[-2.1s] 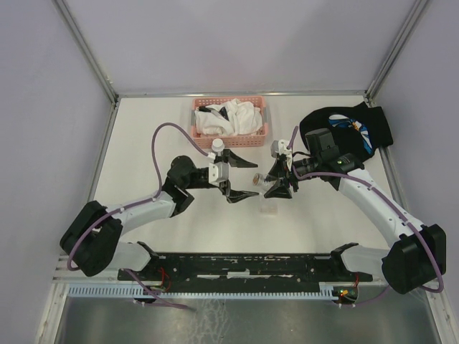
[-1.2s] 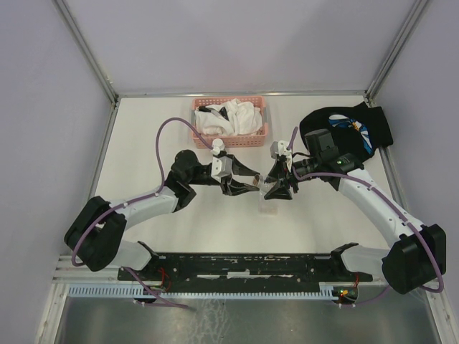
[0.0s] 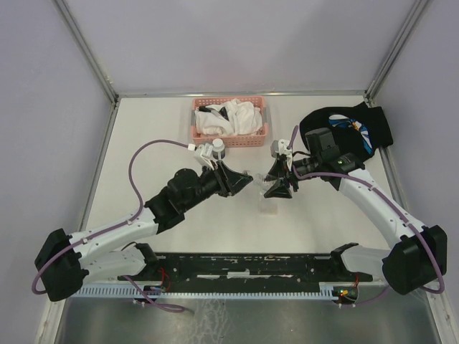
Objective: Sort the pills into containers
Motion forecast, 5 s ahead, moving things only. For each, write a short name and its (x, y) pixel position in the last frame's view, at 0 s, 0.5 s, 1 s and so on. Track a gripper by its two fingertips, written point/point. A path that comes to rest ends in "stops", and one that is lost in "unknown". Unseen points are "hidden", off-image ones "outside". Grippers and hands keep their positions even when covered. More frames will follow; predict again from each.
clear pill bottle: (267, 182) (267, 182) (267, 182) (267, 182) (271, 172) (288, 139) (318, 87) (305, 128) (287, 170) (282, 197) (280, 204)
robot's left gripper: (245, 176)/(251, 177) (219, 183)/(227, 182) (198, 187)/(207, 184) (190, 188)/(199, 185) (181, 193)/(202, 186) (197, 181)/(214, 178) (210, 180)/(225, 182) (216, 179)/(229, 183) (219, 191)/(231, 193) (215, 191)/(227, 195) (210, 190)/(222, 194)
robot's right gripper: (264, 194)/(263, 180) (264, 194)/(263, 180) (264, 194)/(263, 180) (264, 194)/(263, 180) (264, 194)/(263, 180) (281, 134)/(288, 121) (302, 97)/(303, 81) (288, 139)/(291, 121) (278, 186)/(278, 171) (283, 209)/(283, 195) (281, 215)/(281, 202)

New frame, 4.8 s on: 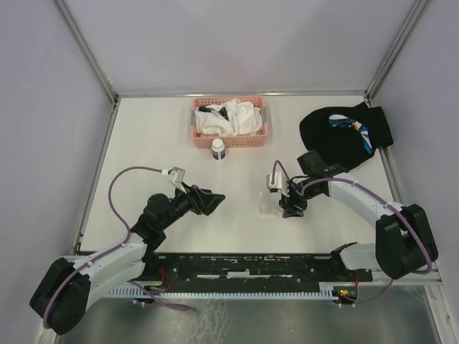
robot's left gripper: (211, 190)/(224, 195) (208, 191)/(221, 194) (207, 190)/(220, 194) (206, 191)/(219, 195) (205, 191)/(219, 195) (205, 191)/(219, 194) (205, 192)/(219, 195) (205, 193)/(219, 196) (205, 193)/(219, 196) (205, 193)/(219, 196) (196, 194)/(212, 194)

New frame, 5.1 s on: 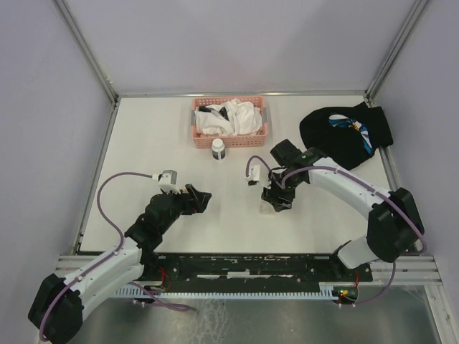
clear pill bottle: hidden (258, 181) (265, 180) (266, 179) (267, 178) (269, 177) (275, 174) (278, 174) stops
bottle cap with orange top: hidden hidden hidden hidden hidden hidden (231, 179) (240, 172) (252, 173) stops
robot's left gripper: (193, 194)/(209, 193) (186, 193)/(205, 190) (180, 193)/(199, 190) (179, 194)/(194, 192) (184, 192)/(194, 191) (194, 189)/(204, 188) (231, 177)/(234, 177) (241, 170)/(241, 172) (253, 171)/(255, 174) stops
robot's right gripper: (276, 210)/(277, 197) (261, 201)/(260, 185) (258, 192)/(257, 175) (260, 191)/(258, 175) (259, 191)/(258, 175) (260, 192)/(258, 176) (268, 186)/(267, 170) (271, 187)/(271, 172) stops

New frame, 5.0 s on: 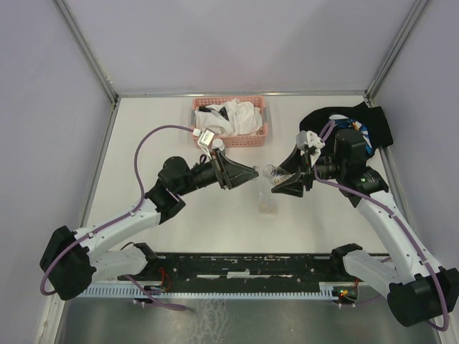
robot's left gripper: (255, 170)/(258, 172) (254, 169)/(257, 172) (253, 171)/(257, 173) (253, 168)/(257, 171) (257, 170)/(261, 172) (260, 173)/(264, 175) (261, 174)/(266, 176) (261, 175)/(267, 177) (263, 170)/(268, 175) (259, 173)/(264, 184) (245, 182)/(251, 199)

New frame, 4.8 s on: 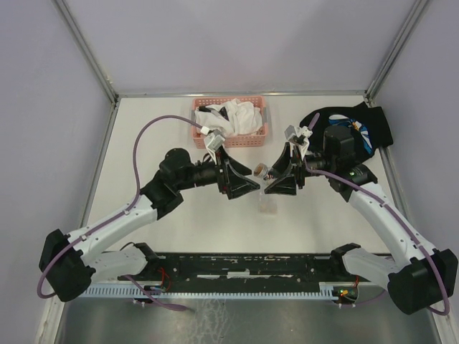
robot's left gripper: (252, 172)/(260, 185) (235, 181)/(241, 199) (246, 168)/(256, 170) (252, 164)/(267, 160) (259, 166)/(272, 164) (264, 168)/(273, 167) (265, 171)/(273, 170) (264, 167)/(270, 171) (259, 173)/(264, 184) (239, 179)/(245, 197) (239, 166)/(248, 168)
robot's right gripper: (265, 190)/(263, 177) (268, 190)/(268, 175) (272, 184)/(275, 167) (272, 183)/(275, 167) (272, 183)/(274, 167) (271, 184)/(274, 168) (270, 186)/(272, 171) (266, 187)/(265, 175) (266, 189)/(263, 177) (268, 189)/(267, 174) (274, 184)/(276, 167)

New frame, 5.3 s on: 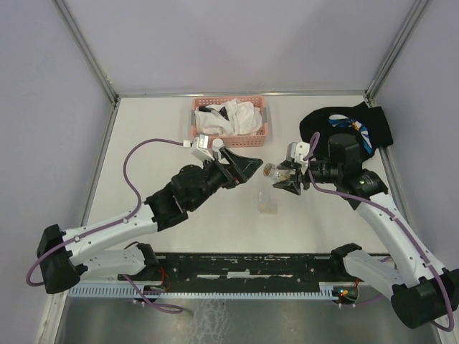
robot's left gripper: (246, 166)/(260, 160) (258, 171)/(273, 166) (264, 170)/(273, 166) (266, 173)/(274, 173) (265, 173)/(268, 180) (258, 178)/(264, 196) (236, 172)/(245, 183) (249, 165)/(269, 160) (257, 169)/(276, 164) (260, 168)/(277, 163) (263, 167)/(276, 163)
robot's right gripper: (273, 184)/(275, 168) (272, 185)/(274, 169) (272, 185)/(274, 169) (270, 191)/(271, 176) (267, 194)/(265, 183) (266, 191)/(263, 178) (269, 191)/(269, 176) (272, 186)/(274, 171) stops

